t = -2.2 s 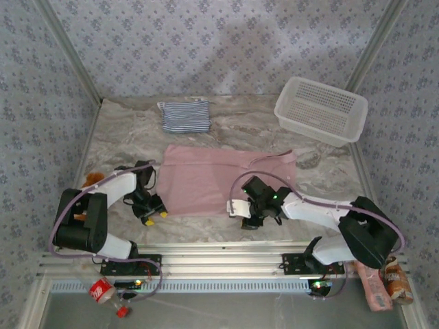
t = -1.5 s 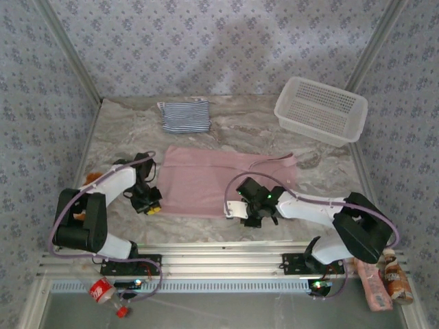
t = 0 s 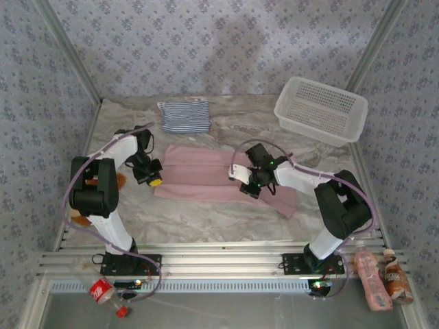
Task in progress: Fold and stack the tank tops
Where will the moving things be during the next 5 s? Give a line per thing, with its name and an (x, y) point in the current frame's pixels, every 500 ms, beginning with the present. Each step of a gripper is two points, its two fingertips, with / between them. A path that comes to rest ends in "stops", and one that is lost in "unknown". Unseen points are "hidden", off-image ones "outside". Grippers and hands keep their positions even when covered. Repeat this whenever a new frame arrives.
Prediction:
robot's left gripper: (157, 184)/(158, 184) (155, 185)/(158, 184) (152, 176)/(161, 173) (174, 196)/(183, 193) (170, 196)/(179, 192) (165, 197)/(175, 193) (163, 196)/(172, 193) (162, 196)/(172, 194) (160, 197)/(170, 194) (162, 171)/(172, 168) (167, 154)/(175, 153)
robot's right gripper: (242, 189)/(242, 188) (242, 186)/(243, 184) (251, 187)/(256, 177) (284, 223)/(286, 210) (285, 221)/(287, 209) (287, 213)/(288, 211) (284, 205)/(284, 204) (286, 197)/(286, 196) (284, 189)/(287, 185) (285, 178)/(294, 173) (260, 189)/(271, 190)

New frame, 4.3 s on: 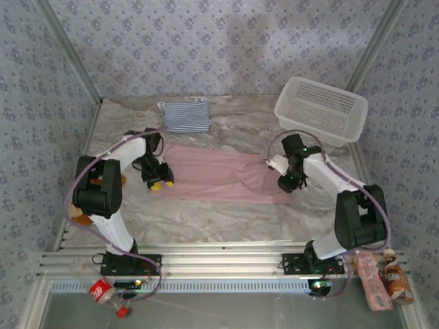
pink tank top: (224, 176) (220, 177) (217, 178) (217, 176) (219, 173) (221, 170) (221, 170) (221, 170) (221, 170) (221, 169) (226, 158)
robot's left gripper: (161, 189)/(170, 186) (167, 154)/(175, 152) (164, 160)/(172, 159) (155, 195)/(164, 192) (168, 213)/(177, 209) (171, 201)/(181, 196) (165, 199)/(175, 195) (168, 203)/(177, 199) (174, 203)/(176, 202) (174, 201)/(174, 201) (191, 165)/(191, 165)
robot's right gripper: (286, 187)/(291, 180) (271, 187)/(282, 188) (258, 191)/(268, 193) (253, 168)/(262, 166) (248, 148)/(256, 144) (250, 135)/(258, 130) (228, 162)/(236, 151) (216, 225)/(220, 211) (211, 229)/(213, 218) (215, 222)/(215, 220) (229, 188)/(230, 187)

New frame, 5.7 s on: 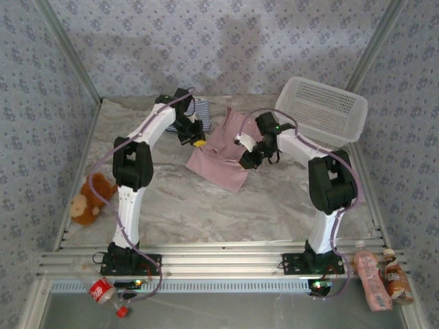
robot's left gripper: (203, 144)/(203, 144) (203, 142)/(206, 140) (201, 132)/(207, 128) (196, 150)/(204, 148) (200, 145)/(207, 142) (204, 149)/(209, 147) (205, 147)/(208, 146) (201, 142)/(207, 139) (184, 164)/(192, 160) (189, 167)/(195, 164) (192, 166)/(192, 166)
robot's right gripper: (240, 165)/(241, 164) (246, 161)/(249, 158) (255, 154)/(263, 151) (251, 170)/(260, 170) (248, 161)/(254, 161) (249, 158)/(250, 158) (248, 152)/(249, 152) (248, 149)/(256, 148) (232, 182)/(238, 171) (231, 191)/(233, 179) (232, 185)/(232, 184)

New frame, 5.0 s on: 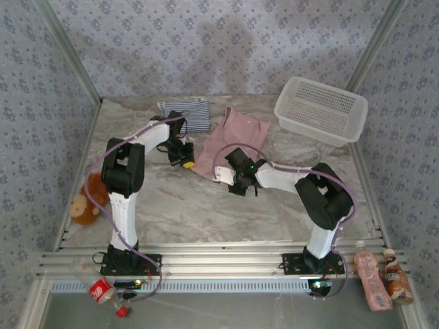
pink tank top: (230, 149) (219, 171) (214, 174) (214, 171) (219, 168) (221, 165) (222, 165) (222, 165) (222, 165) (222, 158) (218, 134)
robot's left gripper: (192, 166)/(192, 166) (176, 177)/(176, 177) (169, 173)/(169, 173) (191, 145)/(192, 145) (204, 139)/(204, 139) (204, 138)/(211, 135) (190, 147)/(199, 144) (194, 155)/(203, 152) (202, 158)/(209, 156) (208, 150)/(209, 150) (209, 120)/(209, 120)
robot's right gripper: (232, 185)/(232, 184) (216, 207)/(216, 206) (213, 201)/(213, 200) (232, 173)/(232, 173) (241, 168)/(242, 167) (252, 161)/(257, 158) (254, 167)/(265, 165) (244, 171)/(257, 172) (242, 176)/(255, 177) (242, 174)/(254, 176) (244, 161)/(256, 164)

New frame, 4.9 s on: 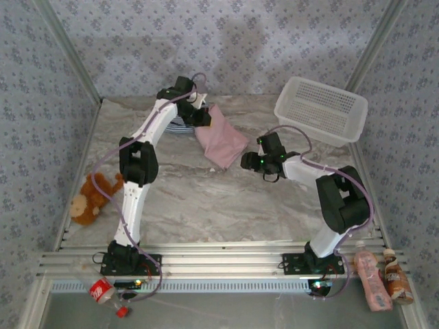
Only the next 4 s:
pink tank top: (219, 138) (212, 118) (200, 104) (191, 101) (184, 106) (180, 113) stops
folded striped tank top: (186, 117) (185, 117) (182, 117) (179, 117) stops
robot's left gripper: (209, 125)/(209, 125) (200, 107)/(200, 107) (191, 91)/(191, 91) (186, 87)/(187, 86) (169, 99)/(169, 99) (154, 111)/(161, 109) (142, 123)/(152, 120) (144, 151)/(161, 147) (137, 151)/(160, 148)
robot's right gripper: (244, 162)/(256, 165) (244, 158)/(256, 161) (244, 157)/(256, 160) (243, 157)/(255, 160) (242, 157)/(254, 160) (242, 158)/(254, 162) (256, 150)/(271, 152) (287, 148)/(310, 151) (302, 153)/(324, 158)

